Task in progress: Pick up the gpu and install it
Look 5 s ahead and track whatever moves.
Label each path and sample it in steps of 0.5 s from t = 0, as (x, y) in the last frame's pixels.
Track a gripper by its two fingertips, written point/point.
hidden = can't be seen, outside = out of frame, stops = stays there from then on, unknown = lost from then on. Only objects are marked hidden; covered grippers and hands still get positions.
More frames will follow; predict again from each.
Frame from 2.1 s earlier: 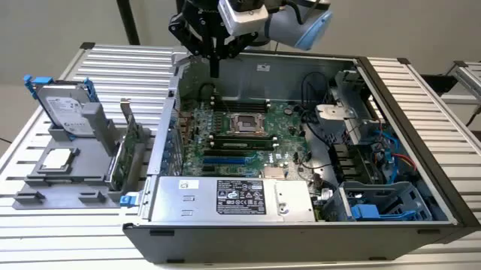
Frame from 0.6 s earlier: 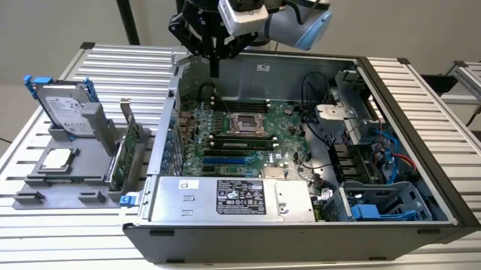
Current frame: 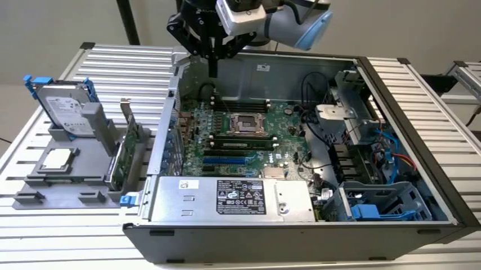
gripper: (213, 76)/(213, 76) (210, 76)/(210, 76) (205, 75)/(205, 75) (198, 75)/(198, 75) (191, 75)/(191, 75) (183, 75)/(183, 75) (175, 75)/(175, 75) (166, 75)/(166, 75) (157, 74)/(157, 74) (148, 74)/(148, 74) (138, 74)/(138, 74)

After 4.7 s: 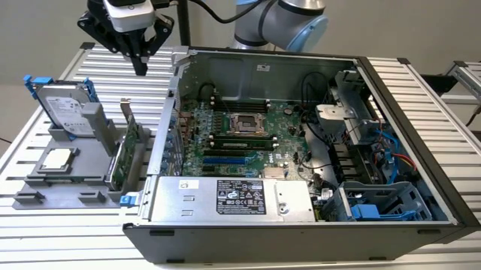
gripper: (144, 74)/(144, 74) (134, 74)/(134, 74) (124, 74)/(124, 74) (114, 74)/(114, 74) (108, 74)/(108, 74) (106, 77)/(106, 77) (104, 81)/(104, 81) (102, 85)/(102, 85) (100, 89)/(100, 89) (98, 94)/(98, 94) (96, 98)/(96, 98)

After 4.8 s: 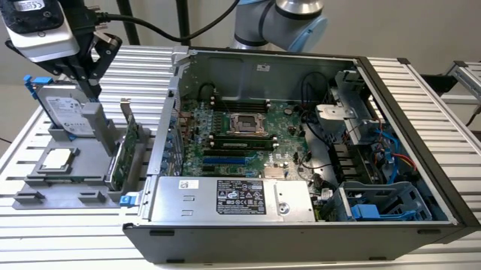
gripper: (97, 96)/(97, 96) (94, 101)/(94, 101) (89, 105)/(89, 105) (87, 105)/(87, 105) (87, 105)/(87, 105) (87, 105)/(87, 105) (114, 100)/(51, 97) (114, 100)/(51, 97) (114, 101)/(51, 97) (115, 103)/(53, 99) (115, 105)/(54, 102)

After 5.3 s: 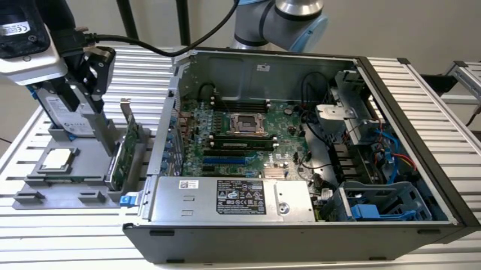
gripper: (116, 106)/(55, 103) (117, 108)/(57, 105) (118, 110)/(58, 107) (119, 113)/(59, 110) (120, 115)/(61, 112) (120, 117)/(62, 114) (121, 118)/(63, 115) stops

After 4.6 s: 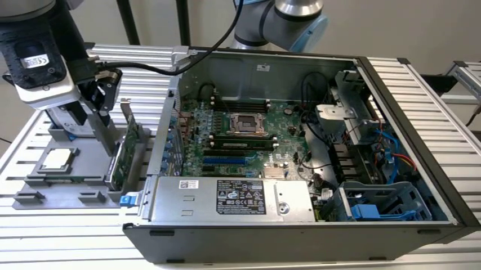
gripper: (122, 120)/(64, 117) (122, 120)/(65, 117) (122, 121)/(65, 119) (123, 123)/(66, 120) (123, 124)/(67, 121) (124, 125)/(68, 122) (124, 126)/(68, 123) (124, 127)/(69, 124) stops

